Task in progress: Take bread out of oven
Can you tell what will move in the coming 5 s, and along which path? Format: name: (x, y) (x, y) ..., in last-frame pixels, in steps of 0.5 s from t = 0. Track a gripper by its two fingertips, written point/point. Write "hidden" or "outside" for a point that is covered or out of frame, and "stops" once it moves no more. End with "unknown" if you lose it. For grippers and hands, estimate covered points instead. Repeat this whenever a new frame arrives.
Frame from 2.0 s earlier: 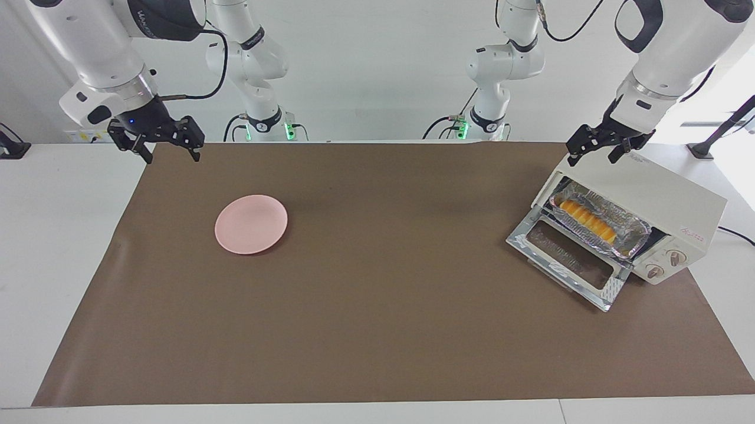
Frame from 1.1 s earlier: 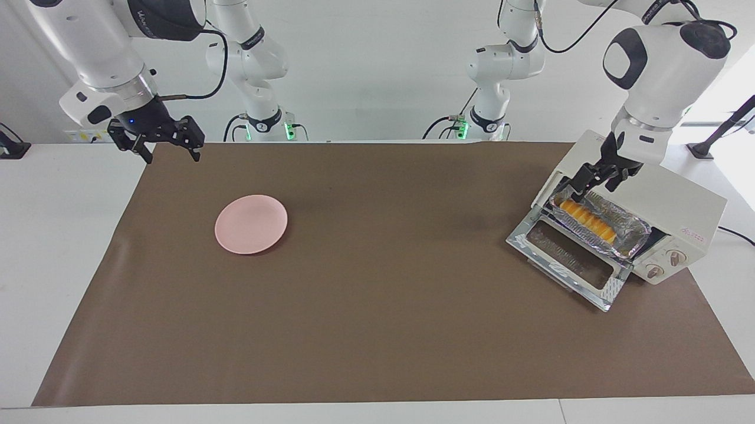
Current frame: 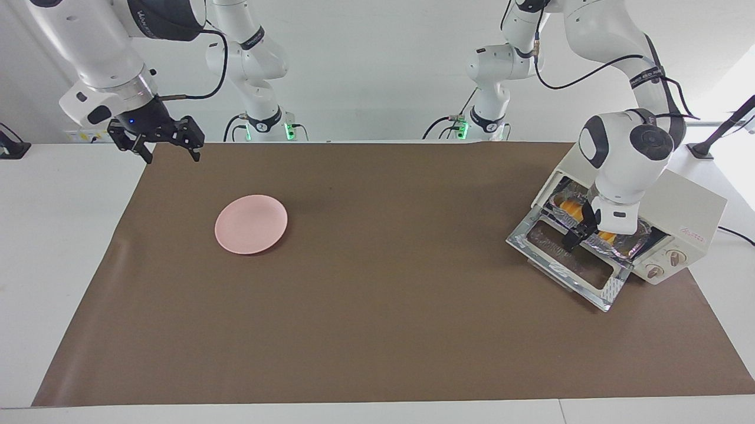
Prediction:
yellow ridged bread: (586, 219) (586, 220) (585, 228) (563, 237) (448, 236) (402, 237) (402, 237) (402, 237) (402, 237) (402, 237) (395, 238)
foil tray: (598, 220) (598, 221) (596, 227) (577, 238) (459, 234) (409, 237) (408, 238) (408, 238) (408, 238) (408, 238) (400, 240)
robot's left gripper: (570, 251)/(595, 234) (569, 254)/(590, 237) (579, 250)/(585, 245) (563, 257)/(564, 256) (432, 245)/(433, 245) (386, 246)/(387, 246) (381, 249)/(403, 250) (491, 228)/(526, 218) (548, 191)/(583, 182) (559, 182)/(594, 174) (557, 178)/(594, 172)
robot's right gripper: (151, 160)/(195, 158) (151, 160)/(195, 158) (150, 158)/(193, 156) (151, 158)/(195, 156) (151, 157)/(194, 156) (155, 158)/(198, 156) (179, 164)/(222, 163) (284, 195)/(323, 197) (367, 225)/(400, 231) (369, 248)/(400, 254) (380, 256)/(390, 258)

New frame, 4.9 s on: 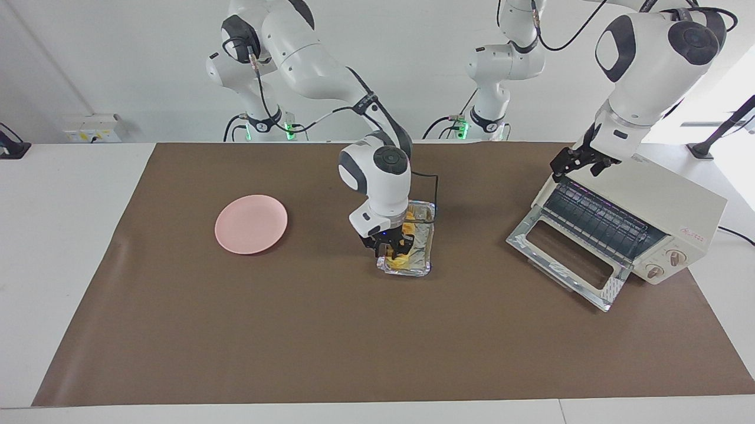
yellow ridged bread: (401, 238) (378, 240) (275, 271) (238, 294) (238, 294) (239, 294) (240, 289) (238, 251) (239, 222) (250, 213) (256, 208)
foil tray: (407, 239) (382, 243) (276, 272) (238, 296) stops
robot's left gripper: (558, 180)/(594, 173) (562, 162)/(599, 157) stops
robot's right gripper: (377, 256)/(393, 259) (362, 258)/(363, 258) (242, 299)/(242, 299) (216, 324)/(217, 324) (204, 315)/(225, 313) (220, 311)/(252, 308) (230, 314)/(250, 312) (229, 291)/(233, 291) (234, 230)/(238, 229) (253, 221)/(256, 221) (239, 212)/(259, 211)

